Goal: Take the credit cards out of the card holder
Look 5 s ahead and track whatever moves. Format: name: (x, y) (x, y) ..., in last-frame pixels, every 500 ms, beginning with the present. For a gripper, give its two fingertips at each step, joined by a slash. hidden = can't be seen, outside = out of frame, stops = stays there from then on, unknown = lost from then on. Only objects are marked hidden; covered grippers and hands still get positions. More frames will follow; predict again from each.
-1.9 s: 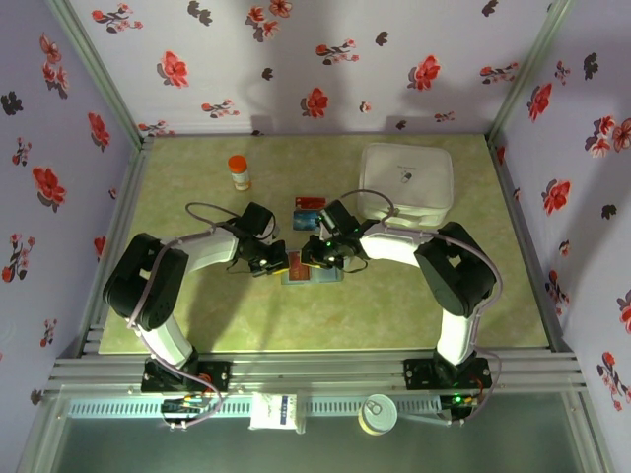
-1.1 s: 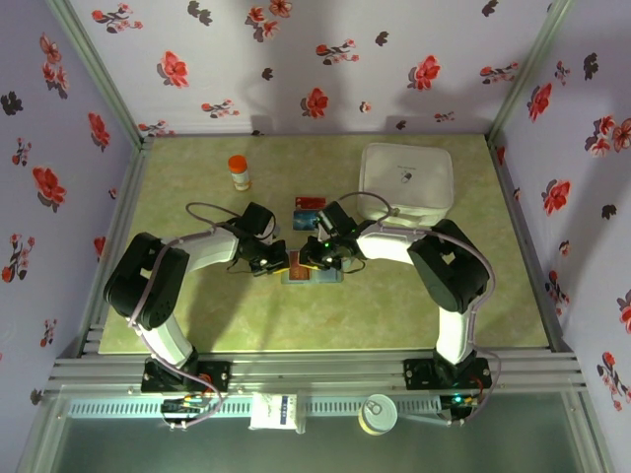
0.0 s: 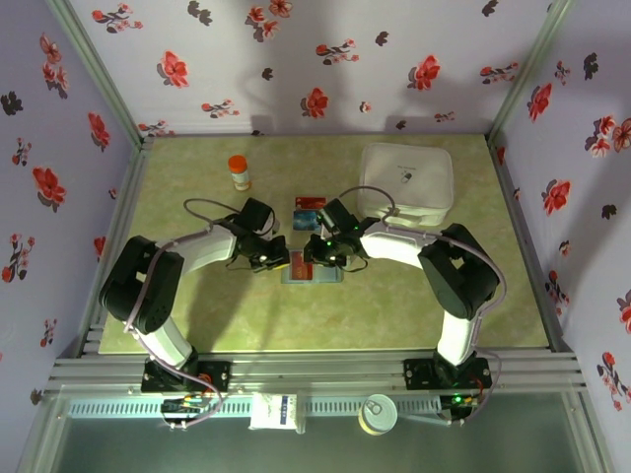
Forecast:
red credit card: (302, 266) (302, 266) (303, 267) (304, 267) (304, 267) (303, 266) (303, 265) (303, 264) (309, 263) (317, 263) (316, 263)
robot's right gripper: (307, 259)/(313, 261) (307, 260)/(313, 262) (308, 264)/(315, 266) (308, 263)/(314, 265) (309, 262)/(316, 265) (310, 263)/(316, 265) (307, 262)/(312, 264) (309, 260)/(310, 261) (318, 258)/(319, 258) stops

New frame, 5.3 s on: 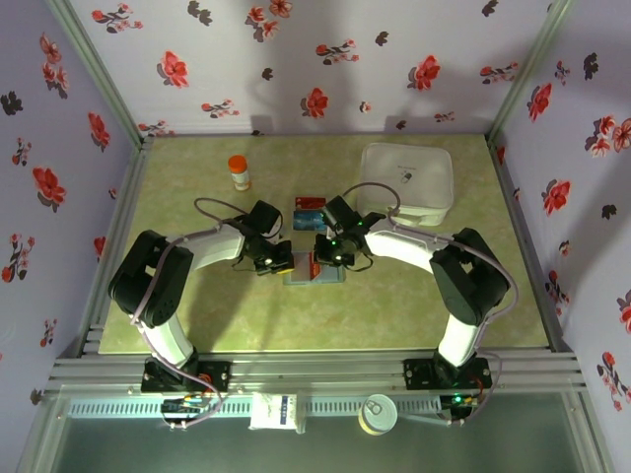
red credit card: (315, 263) (314, 257) (311, 247) (311, 233) (311, 220) (313, 209) (314, 199) (313, 201) stops
robot's left gripper: (292, 269)/(292, 269) (293, 264)/(293, 264) (292, 257)/(292, 257) (286, 257)/(286, 257) (279, 261)/(279, 260) (276, 267)/(276, 267) (275, 268)/(276, 268) (274, 269)/(274, 269) (276, 266)/(276, 266) (284, 264)/(284, 264) (287, 267)/(287, 267)
robot's right gripper: (318, 261)/(320, 261) (318, 255)/(318, 255) (314, 246)/(315, 246) (312, 240)/(313, 240) (313, 214)/(314, 213) (312, 199)/(312, 199) (318, 198)/(318, 197) (315, 195)/(315, 194) (313, 191)/(314, 187) (320, 195)/(323, 192) (311, 245)/(317, 245)

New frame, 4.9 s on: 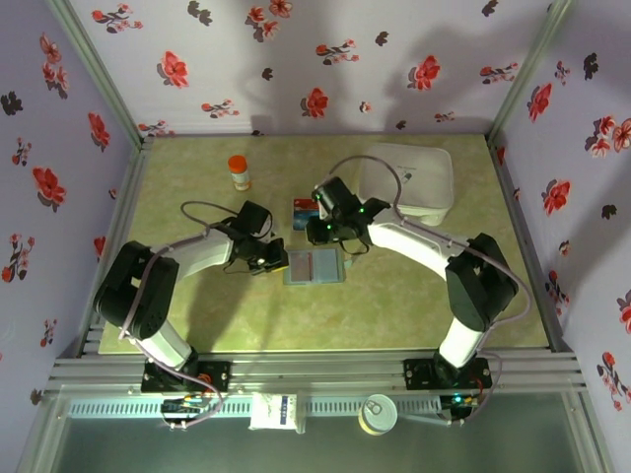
robot's left gripper: (287, 265)/(287, 265) (286, 273)/(286, 273) (286, 273)/(286, 273) (286, 273)/(286, 273) (286, 272)/(286, 272) (290, 258)/(294, 256) (293, 266)/(300, 263) (297, 266)/(303, 263) (301, 264)/(305, 262) (313, 257)/(319, 255) (326, 263)/(338, 260)
robot's right gripper: (312, 234)/(317, 233) (300, 259)/(308, 260) (293, 265)/(300, 266) (301, 267)/(308, 268) (308, 265)/(313, 267) (310, 266)/(314, 267) (312, 266)/(314, 267) (312, 266)/(314, 267) (311, 265)/(314, 266) (330, 245)/(333, 247) (344, 242)/(350, 244)

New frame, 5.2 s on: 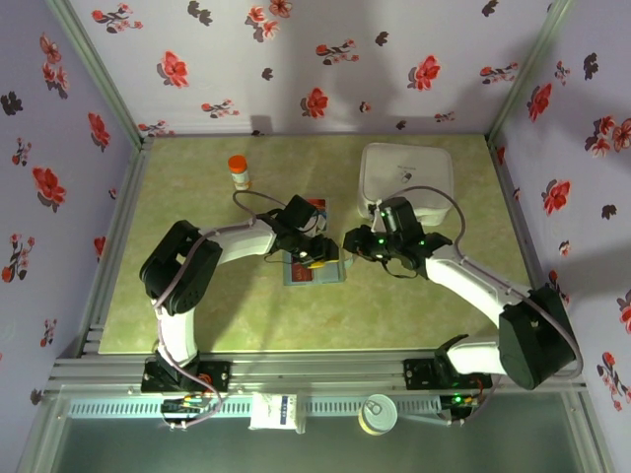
robot's left gripper: (326, 263)/(337, 260) (303, 254)/(312, 251) (288, 266)/(291, 265) (290, 269)/(290, 269) (290, 270)/(290, 270) (290, 270)/(290, 270) (290, 270)/(290, 270) (296, 260)/(296, 260) (293, 267)/(293, 267) stops
robot's right gripper: (344, 243)/(350, 245) (327, 250)/(332, 252) (307, 256)/(312, 258) (304, 260)/(309, 262) (303, 263)/(309, 265) (302, 265)/(308, 266) (308, 264)/(314, 265) stops

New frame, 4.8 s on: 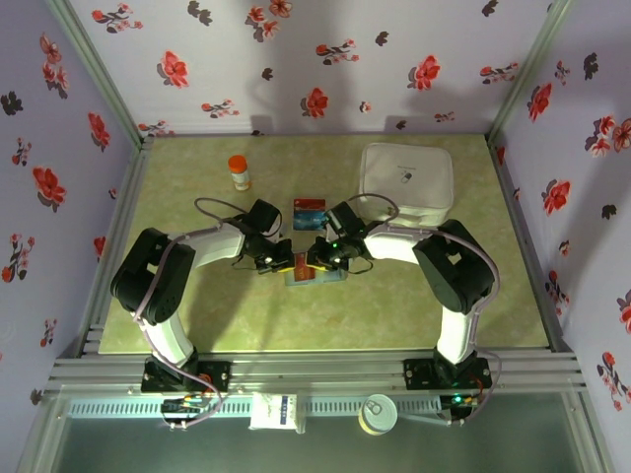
red credit card: (305, 266) (303, 265) (314, 262) (324, 255) (324, 228) (317, 205) (312, 195) (310, 202) stops
robot's left gripper: (293, 267)/(293, 267) (293, 267)/(293, 267) (293, 267)/(293, 267) (293, 267)/(293, 267) (294, 265)/(294, 265) (290, 260)/(290, 260) (278, 262)/(278, 262) (277, 263)/(277, 263) (279, 265)/(279, 265) (285, 266)/(285, 266) (287, 269)/(287, 269)
robot's right gripper: (309, 263)/(313, 265) (310, 260)/(311, 261) (320, 258)/(321, 258) (330, 250)/(330, 250) (328, 225)/(329, 225) (316, 204)/(317, 203) (311, 193)/(311, 192) (312, 198)/(313, 194) (314, 199)/(317, 194) (315, 229)/(319, 229) (300, 255)/(306, 257)

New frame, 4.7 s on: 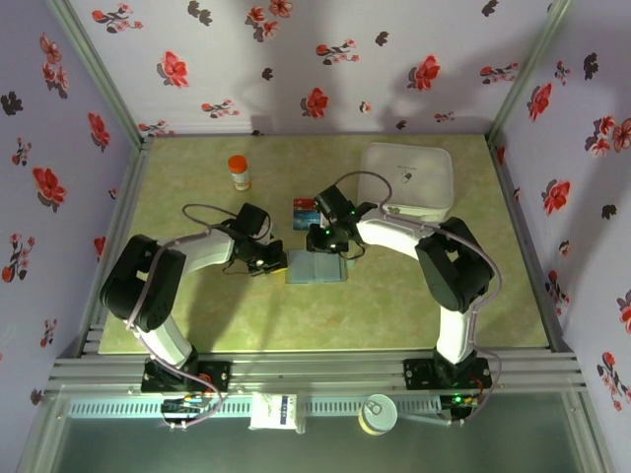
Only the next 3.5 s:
robot's left gripper: (287, 267)/(287, 267) (287, 270)/(287, 270) (287, 270)/(287, 270) (277, 255)/(279, 254) (217, 237)/(251, 233) (171, 244)/(207, 236) (164, 236)/(199, 228) (163, 221)/(197, 214)
robot's right gripper: (310, 248)/(317, 248) (296, 258)/(302, 260) (301, 263)/(307, 264) (311, 246)/(323, 246) (383, 234)/(418, 238) (423, 229)/(459, 233) (430, 216)/(464, 223) (423, 216)/(456, 222)

